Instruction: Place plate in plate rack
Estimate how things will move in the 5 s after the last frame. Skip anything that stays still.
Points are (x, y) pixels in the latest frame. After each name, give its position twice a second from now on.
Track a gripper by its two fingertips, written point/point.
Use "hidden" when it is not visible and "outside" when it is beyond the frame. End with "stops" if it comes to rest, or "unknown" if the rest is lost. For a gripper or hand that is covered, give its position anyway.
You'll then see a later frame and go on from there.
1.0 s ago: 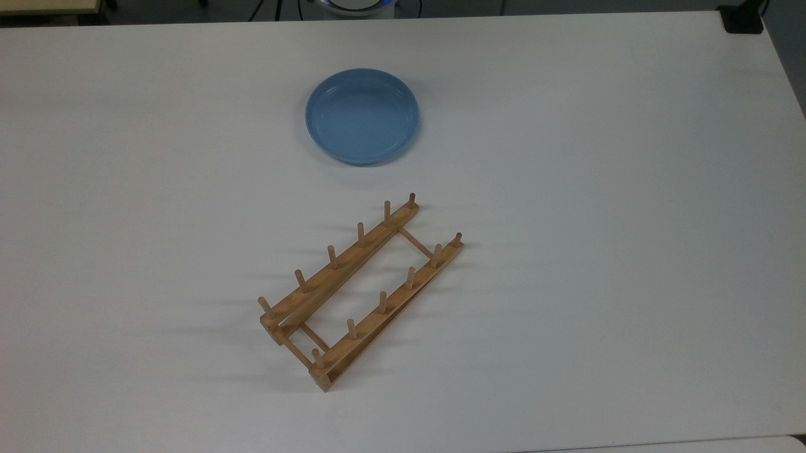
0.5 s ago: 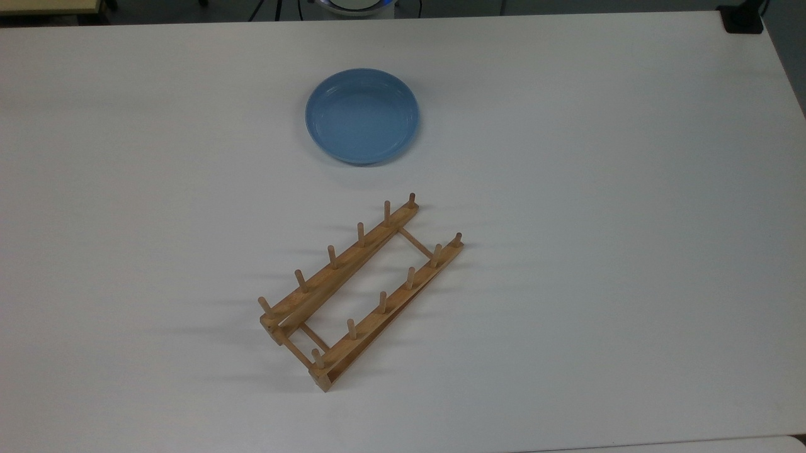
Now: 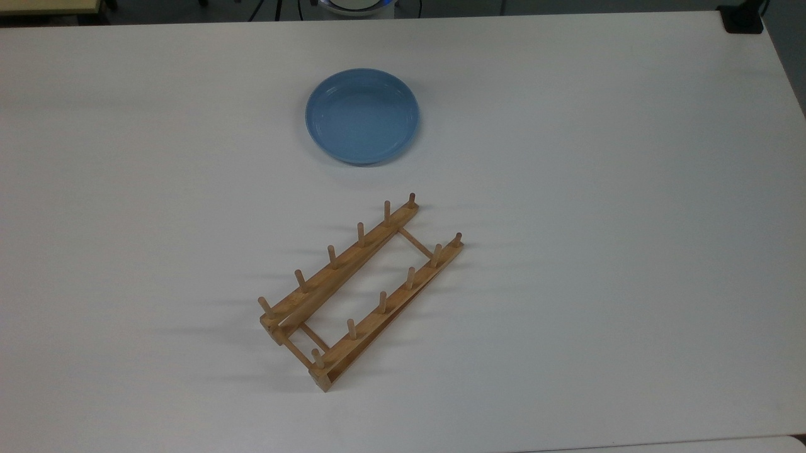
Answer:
blue plate: (361, 116) (361, 116) (361, 116) (361, 116) (365, 120) (370, 113) (389, 114) (371, 173) (329, 220) (338, 238) (361, 245)
black robot gripper: outside (273, 55)/(340, 37) (268, 107)/(336, 88) (282, 138)/(335, 127) (305, 139)/(322, 135) (311, 125)/(320, 124) (321, 112)/(329, 109) (291, 151)/(301, 147) (248, 175)/(260, 172) (265, 187)/(278, 183) (292, 197)/(305, 194)

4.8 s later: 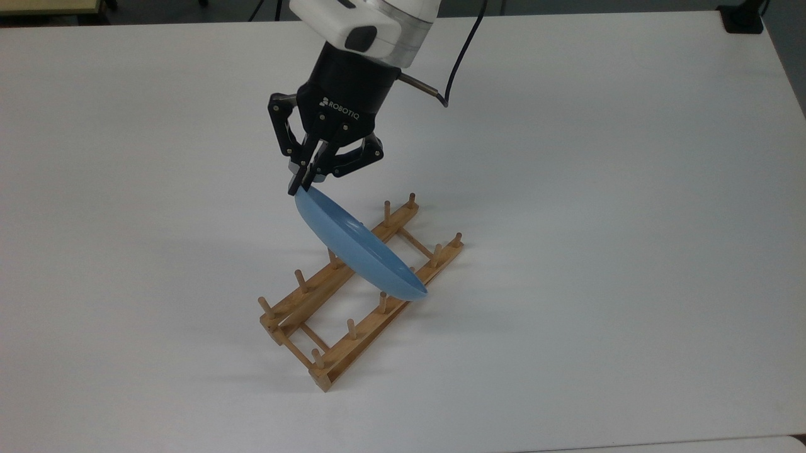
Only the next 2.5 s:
black robot gripper: (291, 194)/(304, 190) (293, 202)/(306, 198) (281, 197)/(320, 207) (274, 177)/(346, 203) (281, 120)/(361, 141) (268, 49)/(347, 60)

